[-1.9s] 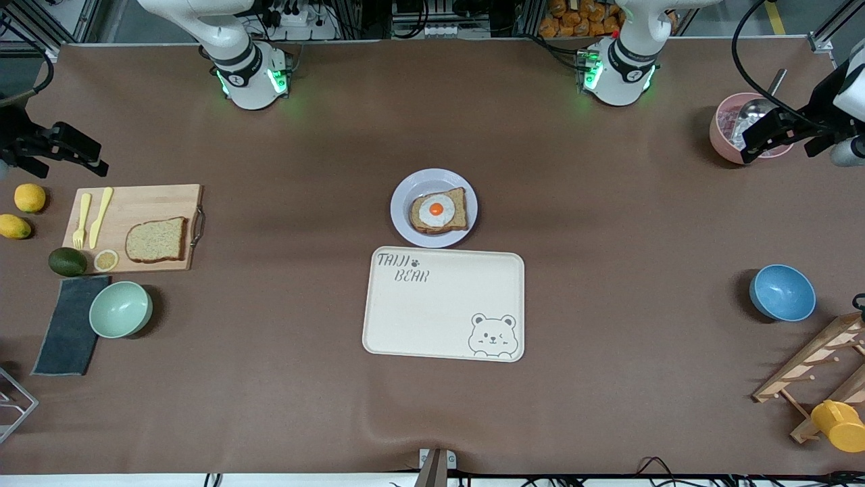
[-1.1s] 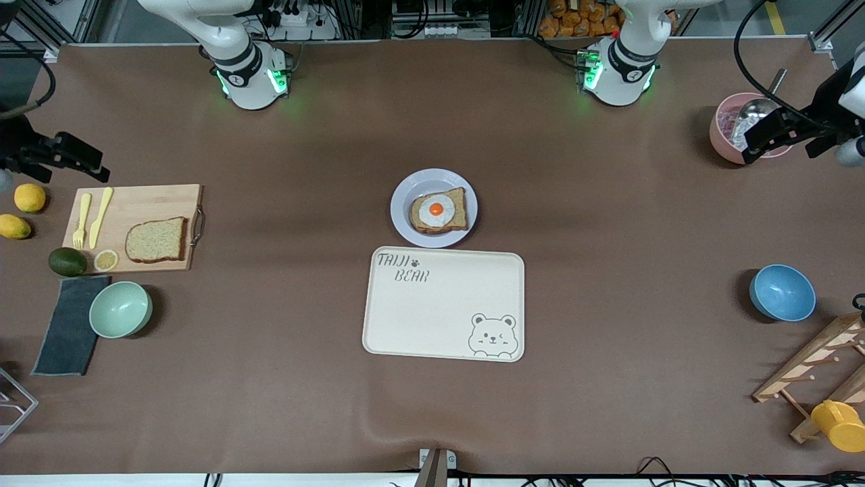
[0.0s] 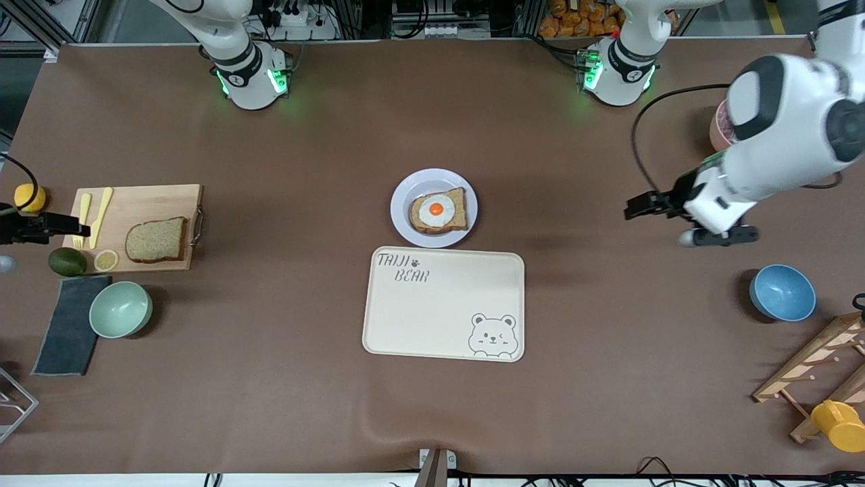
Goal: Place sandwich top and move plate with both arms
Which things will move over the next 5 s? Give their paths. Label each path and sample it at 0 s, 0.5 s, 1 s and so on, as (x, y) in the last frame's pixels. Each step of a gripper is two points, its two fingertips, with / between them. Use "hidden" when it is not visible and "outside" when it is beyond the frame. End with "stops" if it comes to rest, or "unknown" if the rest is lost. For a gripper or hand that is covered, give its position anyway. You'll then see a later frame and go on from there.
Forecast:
plain bread slice: (157, 239) (157, 239) (157, 239) (157, 239) (157, 239) (157, 239) (157, 239) (156, 239) (150, 238) (152, 239) (194, 248)
robot's left gripper: (630, 215)/(668, 213) (585, 219)/(620, 219) (580, 220)/(614, 219) (578, 221)/(611, 219) (586, 226)/(616, 222) (583, 227)/(612, 222) (580, 228)/(608, 222) stops
robot's right gripper: (49, 239)/(87, 232) (66, 255)/(100, 245) (108, 250)/(136, 242) (114, 248)/(141, 241) (120, 249)/(147, 242) (119, 247)/(146, 240) (127, 244)/(143, 240) (129, 243)/(136, 240) (124, 241)/(127, 240) (112, 236)/(115, 234) (164, 254)/(167, 252)

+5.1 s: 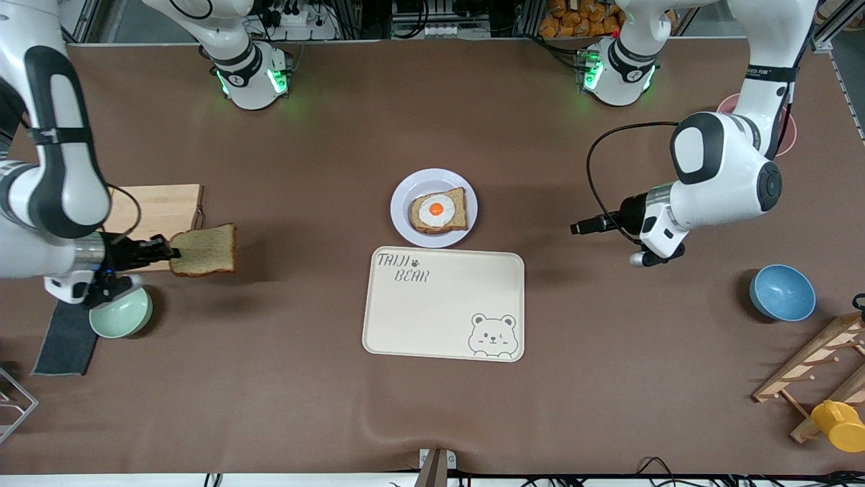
plain bread slice: (203, 250) (268, 242) (345, 223) (386, 217) (427, 212) (434, 209) stops
robot's left gripper: (574, 230)/(601, 223) (570, 230)/(597, 223) (569, 229)/(596, 222) (567, 227)/(594, 220) (566, 227)/(592, 219) (566, 226)/(592, 219) (567, 224)/(593, 216) (575, 220)/(600, 211) (558, 215)/(583, 206) (534, 208)/(555, 206) (517, 207)/(533, 210)
robot's right gripper: (172, 255)/(175, 253) (235, 244)/(239, 242) (319, 217)/(323, 216) (373, 211)/(376, 209) (403, 211)/(406, 209) (408, 207)/(411, 205) (408, 205)/(412, 204) (397, 207)/(419, 199) (370, 207)/(401, 198) (321, 230)/(354, 222) (236, 236)/(274, 230)

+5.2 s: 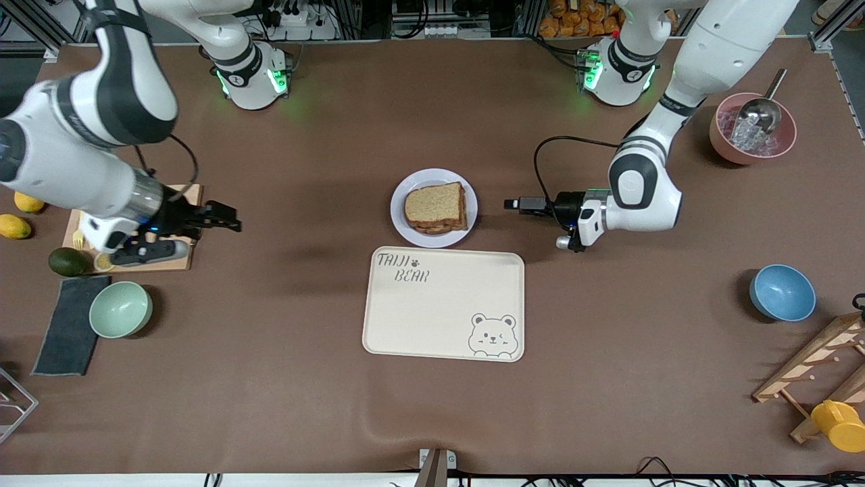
robot's left gripper: (505, 205)/(519, 210) (498, 208)/(507, 215) (484, 207)/(492, 215) (477, 204)/(483, 213) (474, 202)/(479, 212) (473, 205)/(476, 215) (471, 207)/(474, 215) (468, 208)/(471, 216) stops
robot's right gripper: (200, 235)/(238, 227) (111, 224)/(154, 215) (55, 194)/(101, 185) (39, 176)/(88, 167) (33, 172)/(83, 165) (18, 171)/(71, 166) stops

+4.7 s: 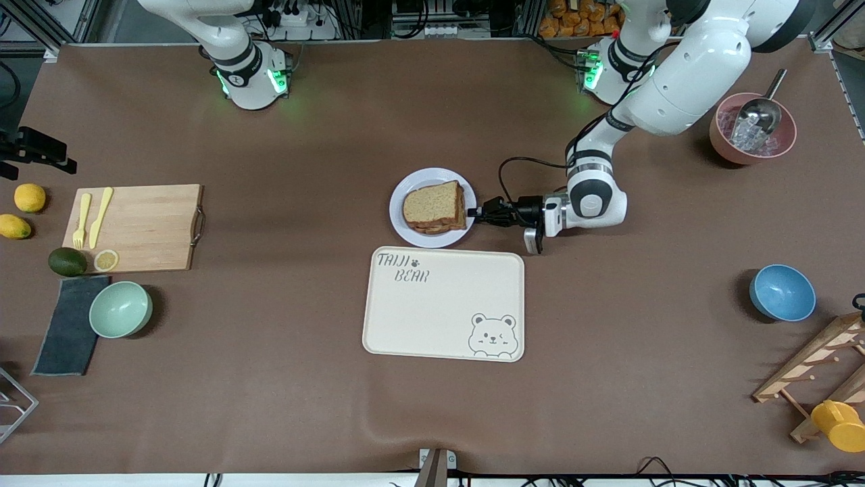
plain bread slice: (431, 204) (430, 204) (428, 204) (426, 205) (430, 213) (436, 224) (448, 242) (461, 262) (476, 282) (480, 290) (479, 293)
round white plate: (432, 207) (432, 208) (430, 208) (427, 209) (431, 217) (436, 228) (447, 246) (459, 266) (473, 285) (478, 292) (478, 295)
bread slice with fried egg: (438, 211) (436, 211) (434, 212) (433, 213) (437, 221) (443, 230) (454, 248) (467, 267) (481, 286) (485, 293) (485, 296)
robot's left gripper: (468, 213)/(468, 214) (467, 215)/(467, 215) (464, 214)/(464, 215) (464, 215)/(464, 215) (466, 220)/(466, 221) (477, 230)/(477, 231) (490, 246)/(490, 246) (502, 265)/(502, 265) (515, 281)/(515, 281) (520, 290)/(520, 291) (518, 294)/(518, 294)

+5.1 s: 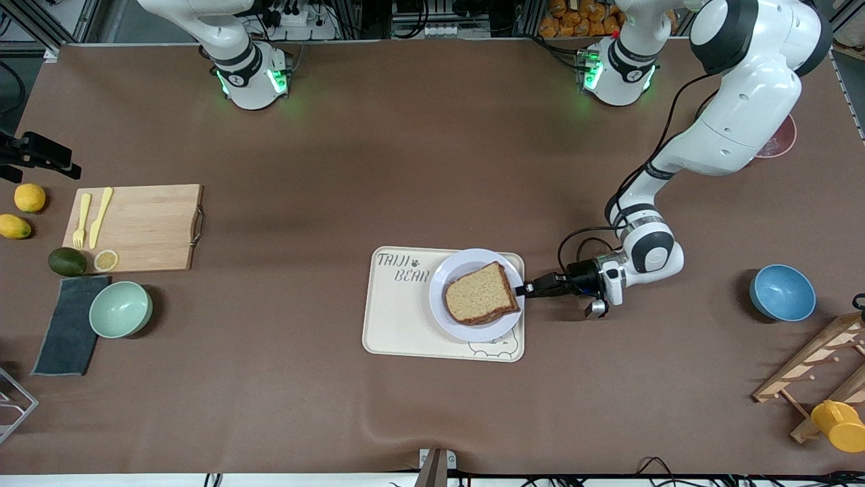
robot's left gripper: (516, 293)/(516, 293) (511, 294)/(511, 294) (512, 291)/(512, 296) (519, 289)/(518, 297) (533, 293)/(533, 298) (551, 293)/(557, 297) (582, 291)/(599, 294) (637, 275)/(669, 280) (700, 237)/(749, 239) (756, 179)/(812, 177) (764, 162)/(822, 159)
robot's right gripper: (23, 178)/(77, 174) (23, 178)/(77, 174) (22, 178)/(77, 174) (23, 178)/(77, 174) (23, 178)/(77, 174) (23, 178)/(77, 174) (23, 178)/(77, 174) (21, 183)/(76, 178) (21, 188)/(77, 182) (25, 187)/(81, 180) (45, 184)/(99, 178)

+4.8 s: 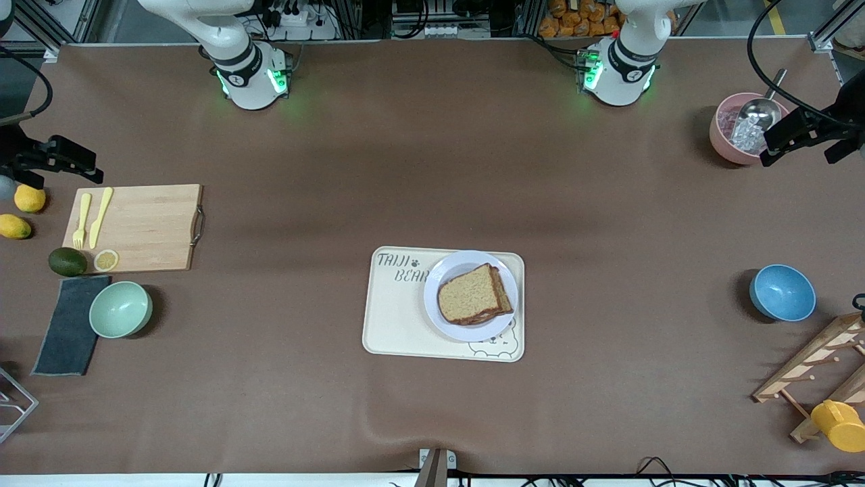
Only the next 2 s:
robot's left gripper: (765, 162)/(823, 159) (747, 160)/(805, 156) (732, 157)/(788, 151) (739, 157)/(799, 150) (731, 158)/(790, 152)

